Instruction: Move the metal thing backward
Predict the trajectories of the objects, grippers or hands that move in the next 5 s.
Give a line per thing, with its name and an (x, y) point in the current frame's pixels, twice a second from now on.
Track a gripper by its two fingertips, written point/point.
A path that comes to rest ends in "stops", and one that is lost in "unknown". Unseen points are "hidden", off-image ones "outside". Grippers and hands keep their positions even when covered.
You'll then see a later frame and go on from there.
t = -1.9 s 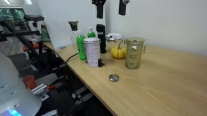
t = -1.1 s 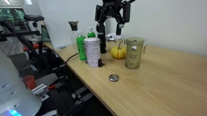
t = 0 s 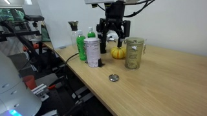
gripper: (119, 47)/(105, 43) (119, 50)/(105, 45) (112, 59)/(98, 53) (114, 60)/(100, 53) (116, 61)/(102, 55) (117, 69)/(104, 63) (116, 69)/(104, 63) (116, 70)/(104, 63) (115, 74)/(104, 66) (114, 78)/(103, 70) (117, 78)/(105, 71)

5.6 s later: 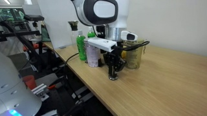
round metal lid: (113, 77) (113, 76) (115, 77) (128, 73) (137, 74) (145, 75) (147, 76) (148, 77) stops
gripper: (115, 76)/(110, 74) (114, 75)/(113, 75) (116, 75)/(115, 74) (129, 71)/(128, 71) (137, 72)/(136, 71) (146, 74)/(145, 73) (150, 77)/(149, 76) (153, 78)/(146, 74) (159, 71)/(143, 64) (157, 54)/(139, 50) (146, 48)/(130, 44)

